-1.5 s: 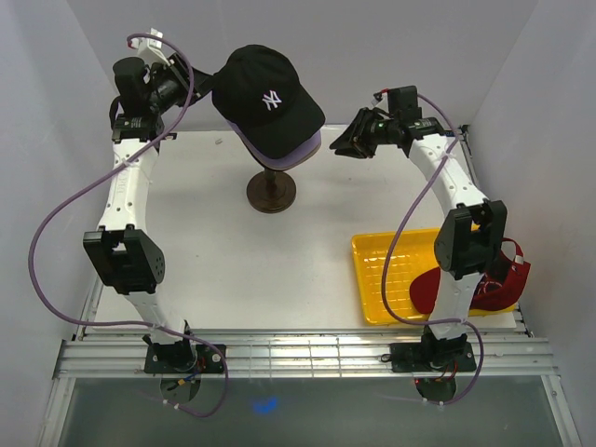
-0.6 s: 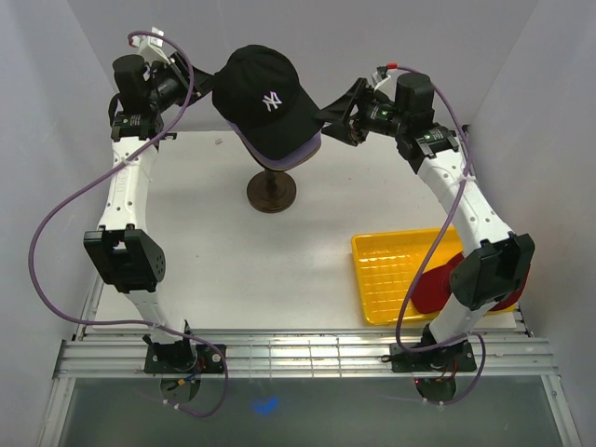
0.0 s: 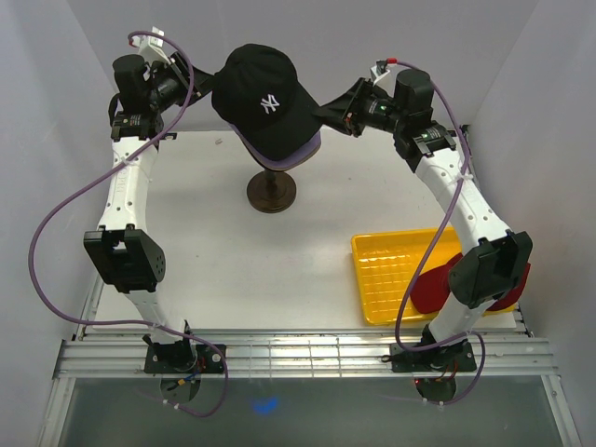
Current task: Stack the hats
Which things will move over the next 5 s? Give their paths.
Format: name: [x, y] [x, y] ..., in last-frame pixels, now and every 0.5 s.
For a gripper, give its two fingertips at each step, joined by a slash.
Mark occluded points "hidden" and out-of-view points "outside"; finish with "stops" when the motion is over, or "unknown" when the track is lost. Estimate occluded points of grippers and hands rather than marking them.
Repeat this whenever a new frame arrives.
robot's left gripper: [213, 84]/[220, 80] [214, 84]/[222, 80] [214, 84]/[224, 79] [211, 78]/[224, 70] [205, 72]/[218, 65] [207, 79]/[220, 71] [205, 77]/[218, 69] [191, 55]/[204, 49] [208, 60]/[220, 55] [219, 63]/[231, 60] [217, 68]/[227, 66]
robot's right gripper: [313, 113]/[314, 116] [320, 121]/[321, 123] [324, 118]/[324, 121] [325, 117]/[326, 120] [327, 129]/[331, 137] [331, 141]/[339, 154] [343, 128]/[354, 142] [345, 124]/[357, 138] [320, 66]/[338, 76] [285, 71]/[306, 76] [282, 73]/[303, 78]

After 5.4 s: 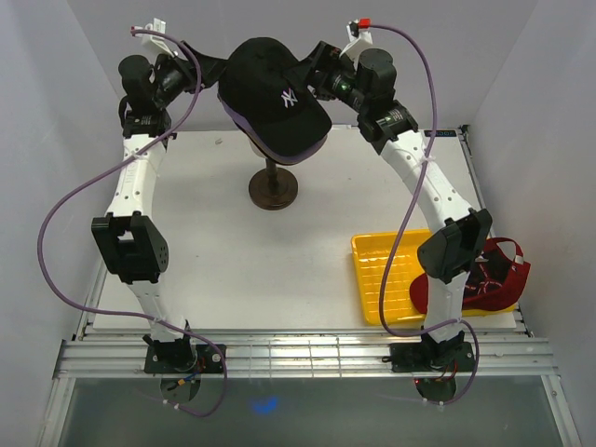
red LA cap: [472, 279] [472, 279] [472, 279] [472, 279] [472, 279] [471, 279] [468, 279] [463, 275] [453, 260] [439, 240] [437, 186]
robot's left gripper: [214, 65]/[228, 62] [200, 54]/[215, 50] [179, 59]/[195, 56] [275, 140]/[284, 150] [401, 248]/[421, 264] [452, 273]/[470, 294] [459, 280]/[474, 300] [459, 282]/[473, 299] [460, 278]/[463, 281] [443, 248]/[446, 250] [432, 166]/[434, 166]
robot's right gripper: [283, 71]/[304, 77] [295, 55]/[315, 61] [365, 122]/[389, 136] [428, 218]/[457, 239] [437, 169]/[463, 190] [399, 197]/[419, 208] [377, 183]/[396, 192] [371, 183]/[389, 190] [371, 182]/[389, 189] [380, 163]/[397, 170] [396, 151]/[410, 160]

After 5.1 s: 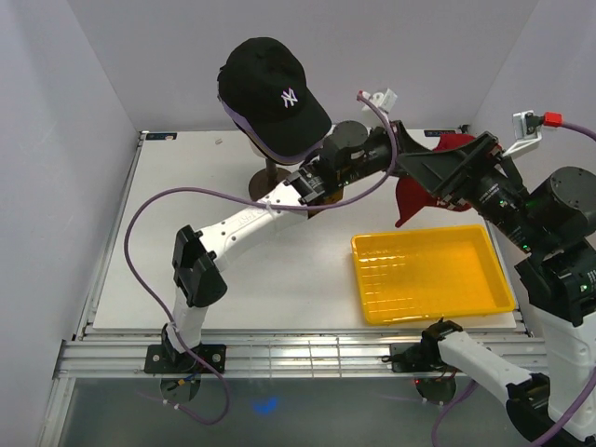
red LA cap: [438, 176] [436, 120] [420, 110] [409, 112] [397, 98] [384, 88] [390, 111] [372, 96] [358, 80] [326, 50] [306, 6]
robot's left gripper: [432, 154]/[434, 154] [417, 96]/[418, 95] [392, 82]/[393, 81] [381, 82]/[382, 81] [354, 85]/[354, 83] [329, 90]/[329, 88] [338, 111]/[338, 109] [324, 117]/[323, 113] [320, 116]/[318, 115] [314, 88]/[312, 88] [307, 29]/[306, 28]
robot's right gripper: [399, 155]/[411, 164] [398, 195]/[403, 208] [390, 185]/[391, 195] [390, 168]/[385, 176] [390, 162]/[387, 167] [399, 133]/[396, 136] [386, 132]/[386, 132] [372, 116]/[371, 116] [368, 103]/[367, 104] [362, 46]/[341, 67] [350, 4]/[329, 38]

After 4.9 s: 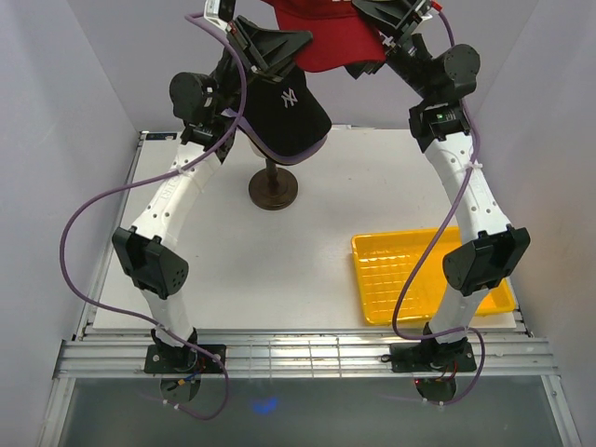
red LA cap: [317, 7] [275, 2] [252, 6] [254, 21] [262, 33] [258, 40] [253, 45] [251, 48] [263, 36] [266, 41] [266, 59]
robot's left gripper: [312, 32]/[311, 32] [269, 12]/[268, 11] [251, 18]/[250, 17] [258, 44]/[257, 42] [264, 51]/[264, 50] [265, 62]/[265, 61] [267, 71]/[267, 70] [263, 82]/[262, 79] [256, 103]/[256, 101] [198, 71]/[201, 68] [213, 79]/[218, 71]
robot's right gripper: [351, 2]/[328, 37] [341, 16]/[323, 48] [339, 28]/[328, 61] [326, 30]/[318, 62] [304, 41]/[300, 68] [295, 48]/[293, 63] [287, 57]/[287, 64] [279, 62]/[279, 63] [296, 48]/[296, 49] [294, 60]/[294, 61] [296, 75]/[296, 76]

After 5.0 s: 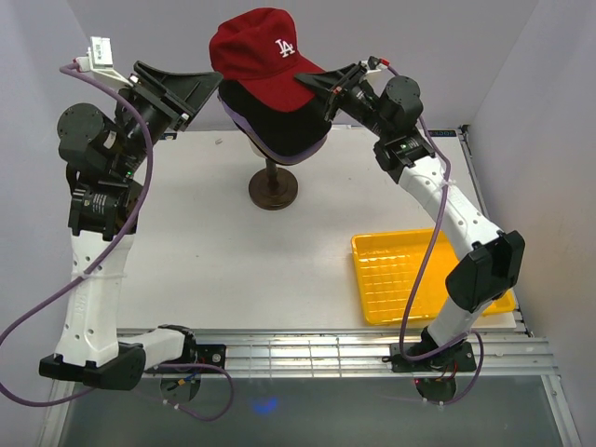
red LA cap: [266, 60] [271, 71] [274, 77] [275, 82] [276, 86] [273, 88] [276, 89] [277, 91] [276, 94] stops
robot's left gripper: [213, 79]/[218, 71] [223, 79]/[229, 70] [212, 42]/[217, 32] [226, 46]/[230, 36] [226, 47]/[229, 40] [228, 52]/[228, 52] stops
robot's right gripper: [296, 75]/[296, 76] [302, 91]/[301, 92] [303, 103]/[303, 103] [304, 110]/[303, 111] [304, 114]/[303, 114] [304, 114]/[301, 127] [311, 123]/[311, 127] [313, 126]/[313, 128] [312, 128]/[312, 131] [315, 136]/[319, 153] [315, 136]/[320, 153]

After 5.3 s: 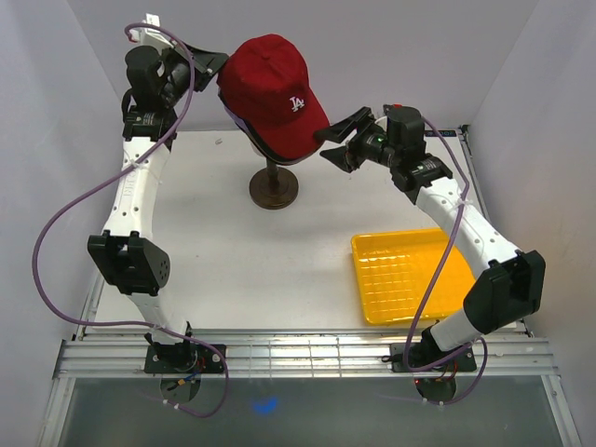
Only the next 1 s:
robot's left gripper: [224, 55]/[224, 55] [201, 43]/[206, 35] [186, 102]/[193, 95]
robot's right gripper: [316, 133]/[321, 151] [324, 124]/[329, 144] [364, 147]/[379, 163]

